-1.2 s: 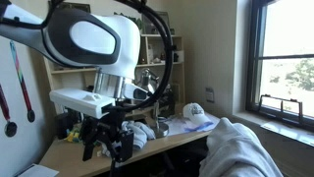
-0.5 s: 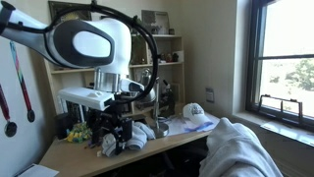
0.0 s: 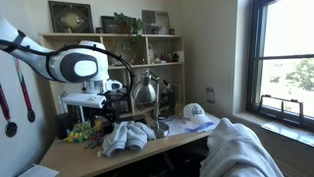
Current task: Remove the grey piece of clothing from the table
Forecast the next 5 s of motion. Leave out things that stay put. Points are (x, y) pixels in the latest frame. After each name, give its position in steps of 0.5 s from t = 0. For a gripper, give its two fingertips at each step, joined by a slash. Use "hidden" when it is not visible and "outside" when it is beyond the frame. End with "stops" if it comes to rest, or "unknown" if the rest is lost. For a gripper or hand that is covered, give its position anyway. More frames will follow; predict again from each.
light grey garment: (128, 137) (128, 137) (128, 138) (128, 140) (126, 138) (124, 137) (122, 136) (121, 135) (123, 140) (134, 147) (145, 152)
gripper: (113, 129)/(95, 126) (123, 131)/(107, 131) (125, 134)/(111, 135) (128, 143)/(118, 146) (124, 144)/(121, 144) (118, 140)/(116, 140) (104, 128)/(102, 128) (105, 127)/(102, 127) (112, 128)/(110, 127) (133, 128)/(131, 127) (154, 134)/(152, 134)

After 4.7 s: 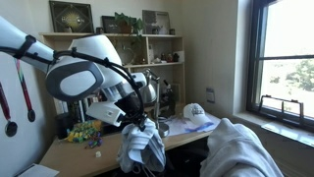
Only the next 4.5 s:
light grey garment: (141, 149) (149, 155) (157, 161) (159, 165) (164, 166) (168, 163) (166, 158) (164, 153) (164, 170) (164, 168)
silver desk lamp: (152, 101) (153, 101) (153, 102) hidden hidden (156, 104) (157, 105) (159, 105) stops
gripper: (144, 129)/(142, 128) (160, 137)/(157, 136) (165, 147)/(163, 146) (168, 167)/(166, 165) (179, 174)/(177, 171) (190, 174)/(189, 171) (195, 169)/(194, 165) (168, 131)/(166, 129) (158, 126)/(151, 122) (154, 126)/(141, 119)

